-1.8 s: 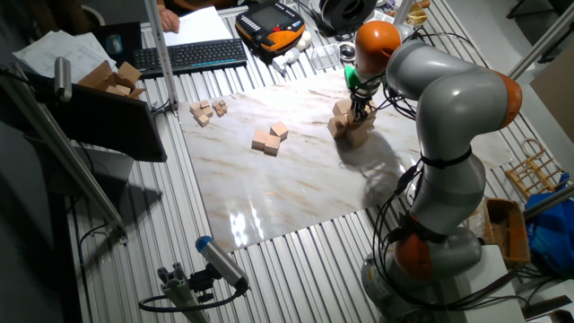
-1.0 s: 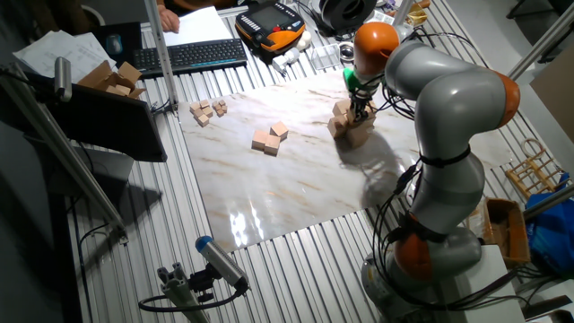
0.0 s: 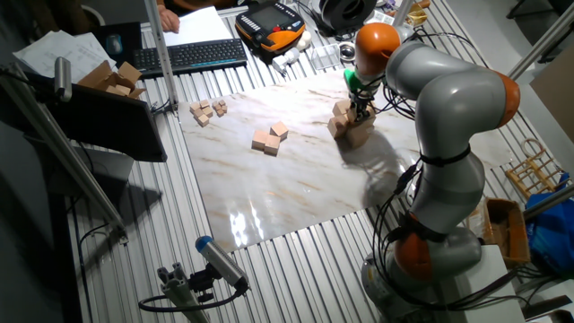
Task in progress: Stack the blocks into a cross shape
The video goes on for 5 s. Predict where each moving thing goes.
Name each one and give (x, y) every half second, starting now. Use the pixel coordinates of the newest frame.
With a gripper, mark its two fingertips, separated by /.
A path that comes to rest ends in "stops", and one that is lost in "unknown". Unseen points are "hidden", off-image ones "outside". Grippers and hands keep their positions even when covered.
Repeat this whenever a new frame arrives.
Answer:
gripper: (351, 110)/(355, 121) (351, 110)/(355, 121) (351, 110)/(356, 120) (351, 110)/(356, 120) (351, 111)/(356, 121) (350, 109)/(355, 121) (350, 106)/(356, 121) (342, 102)/(349, 116) (329, 101)/(337, 115) (316, 108)/(326, 122) (301, 116)/(314, 129)

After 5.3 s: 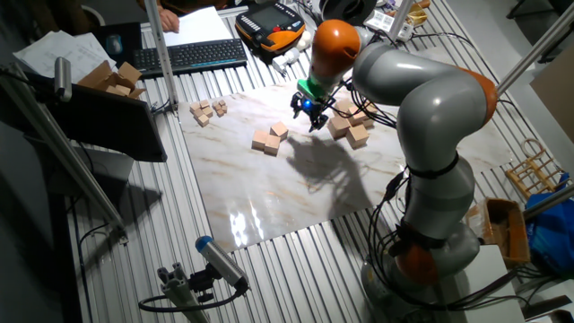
gripper: (296, 118)/(310, 130) (296, 118)/(310, 130) (286, 118)/(299, 131) (280, 122)/(292, 135) (280, 122)/(291, 135) (280, 120)/(294, 134) (278, 120)/(297, 133) (277, 123)/(291, 133) (270, 119)/(288, 133) (272, 121)/(285, 132) (274, 124)/(283, 132)

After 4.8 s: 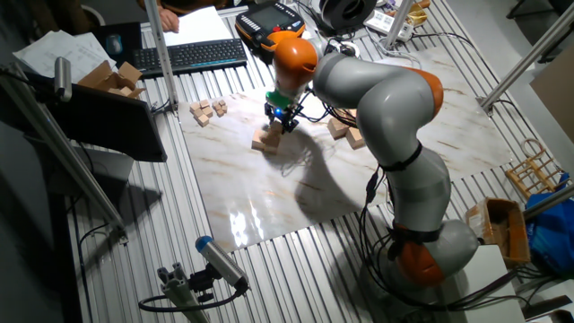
wooden cube: (276, 129) (280, 129) (283, 128) (286, 126) (287, 126) (290, 124) (301, 120) (311, 116) (322, 113) (323, 114) (335, 113)
gripper: (272, 123)/(283, 132) (277, 124)/(287, 131) (293, 122)/(303, 130) (297, 122)/(306, 130) (284, 121)/(294, 128) (282, 121)/(293, 127) (283, 122)/(294, 127) (299, 116)/(311, 119) (313, 112)/(326, 113) stops

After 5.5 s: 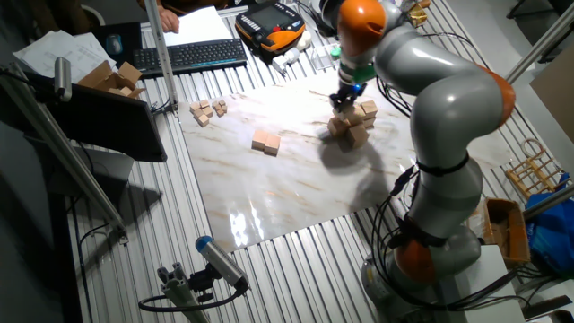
wooden cube: (346, 112) (351, 111) (353, 111) (356, 114) (361, 119) (364, 124) stops
gripper: (337, 111)/(348, 106) (344, 111)/(354, 105) (344, 111)/(355, 106) (346, 110)/(358, 106) (357, 115)/(369, 111) (357, 121)/(368, 116) (356, 123)/(367, 119) stops

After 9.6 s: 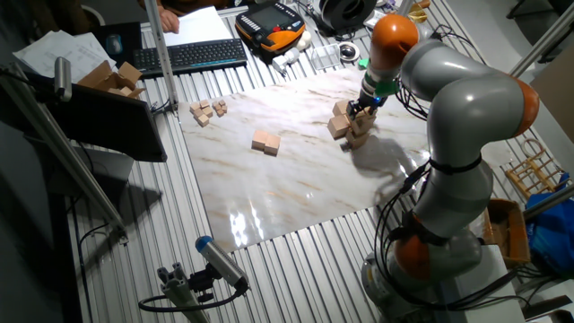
gripper: (351, 119)/(367, 114) (360, 109)/(372, 104) (376, 103)/(380, 100) (383, 102)/(383, 102) (379, 103)/(379, 103) (376, 105)/(376, 105) (373, 106)/(373, 106) (376, 104)/(376, 104) (373, 99)/(373, 99) (364, 100)/(364, 100) (352, 111)/(352, 111)

